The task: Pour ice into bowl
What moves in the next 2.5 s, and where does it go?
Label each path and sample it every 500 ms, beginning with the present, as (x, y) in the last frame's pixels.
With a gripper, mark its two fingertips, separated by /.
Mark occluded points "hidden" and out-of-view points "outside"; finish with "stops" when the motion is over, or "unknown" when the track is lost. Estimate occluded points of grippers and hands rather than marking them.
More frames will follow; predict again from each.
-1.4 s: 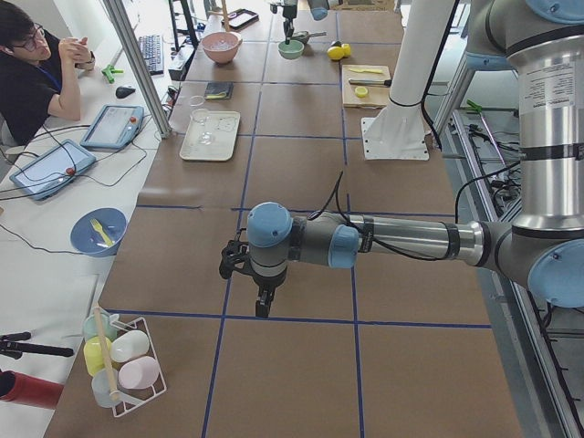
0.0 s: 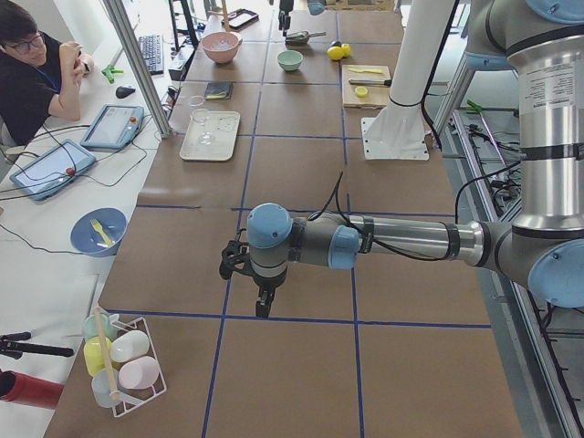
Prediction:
robot's right gripper: (286, 33)/(283, 26) (287, 5)/outside (292, 3)/outside (292, 3)/outside (295, 4)/outside (299, 6)/outside

